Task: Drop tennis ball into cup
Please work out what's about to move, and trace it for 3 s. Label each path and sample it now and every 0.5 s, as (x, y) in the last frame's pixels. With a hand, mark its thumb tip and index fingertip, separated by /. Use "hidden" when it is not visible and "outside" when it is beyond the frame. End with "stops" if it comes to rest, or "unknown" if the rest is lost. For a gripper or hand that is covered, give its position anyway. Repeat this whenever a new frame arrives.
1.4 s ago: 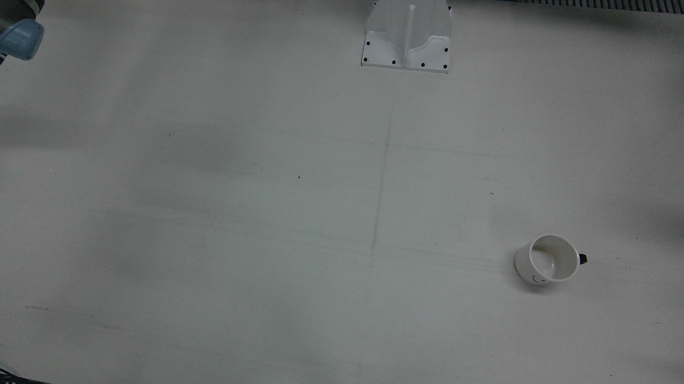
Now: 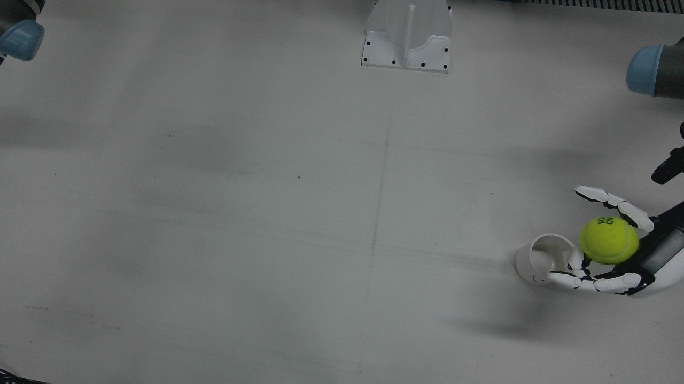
yellow tennis ball: (610, 240) (589, 248) (567, 256) (548, 263) stops
white and black robot hand: (577, 190)/(549, 276) (576, 189)/(556, 296) (574, 189)/(562, 315) (573, 189)/(568, 332) outside outside outside

